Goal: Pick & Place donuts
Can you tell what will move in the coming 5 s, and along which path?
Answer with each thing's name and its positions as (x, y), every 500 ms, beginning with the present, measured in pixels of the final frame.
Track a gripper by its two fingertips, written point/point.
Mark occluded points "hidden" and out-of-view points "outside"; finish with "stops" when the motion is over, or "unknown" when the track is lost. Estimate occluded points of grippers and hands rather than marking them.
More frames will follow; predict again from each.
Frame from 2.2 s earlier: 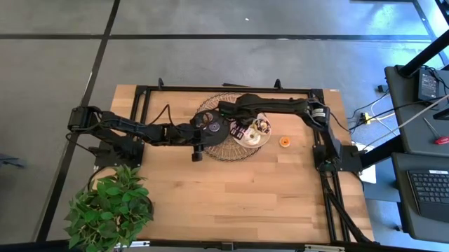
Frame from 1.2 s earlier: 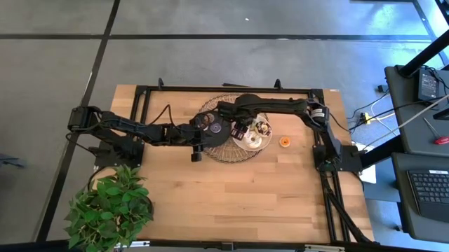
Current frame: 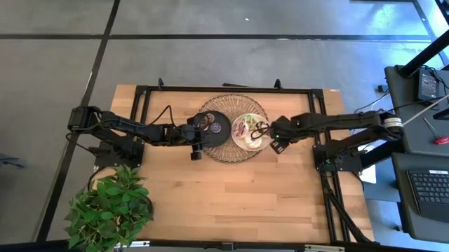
small orange donut: hidden hidden hidden hidden hidden (234, 119) (222, 120) (220, 121) (220, 122) (217, 122) (214, 123)
robot's left gripper: (209, 135)/(210, 141) (209, 135)/(210, 141) (209, 135)/(210, 141) (209, 135)/(210, 141) (213, 133)/(214, 139) (219, 125)/(221, 132) (218, 123)/(220, 128) (216, 120)/(219, 125) (218, 122)/(219, 125) (218, 123)/(218, 124) (215, 123)/(215, 123)
robot's right gripper: (281, 140)/(286, 136) (285, 141)/(291, 138) (285, 142)/(291, 139) (288, 141)/(288, 141) (269, 128)/(269, 128) (236, 117)/(236, 117) (224, 118)/(224, 118) (222, 121)/(222, 120) (221, 121)/(222, 121) (224, 122)/(225, 119) (252, 125)/(257, 119)

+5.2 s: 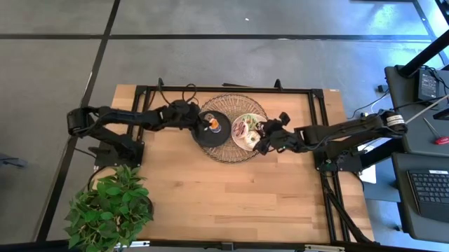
robot's left gripper: (212, 124)/(212, 124) (210, 126)/(210, 126) (210, 123)/(211, 123) (209, 124)/(210, 125) (208, 123)/(210, 125) (206, 119)/(209, 122) (214, 116)/(217, 120) (220, 119)/(223, 123) (215, 119)/(217, 123) (213, 116)/(215, 120) (213, 114)/(215, 118)

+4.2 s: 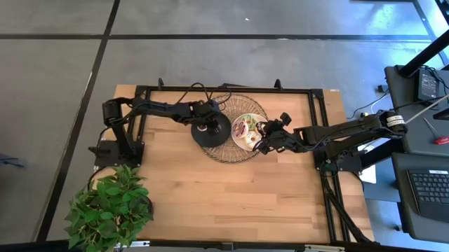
robot's left gripper: (214, 118)/(217, 122) (212, 117)/(215, 121) (215, 115)/(217, 120) (195, 125)/(196, 130) (185, 129)/(186, 134) (180, 125)/(181, 130) stops
robot's right gripper: (258, 130)/(263, 123) (259, 130)/(264, 124) (266, 131)/(270, 125) (270, 145)/(273, 138) (277, 153)/(278, 145) (280, 157)/(279, 149) (287, 156)/(286, 147) stops

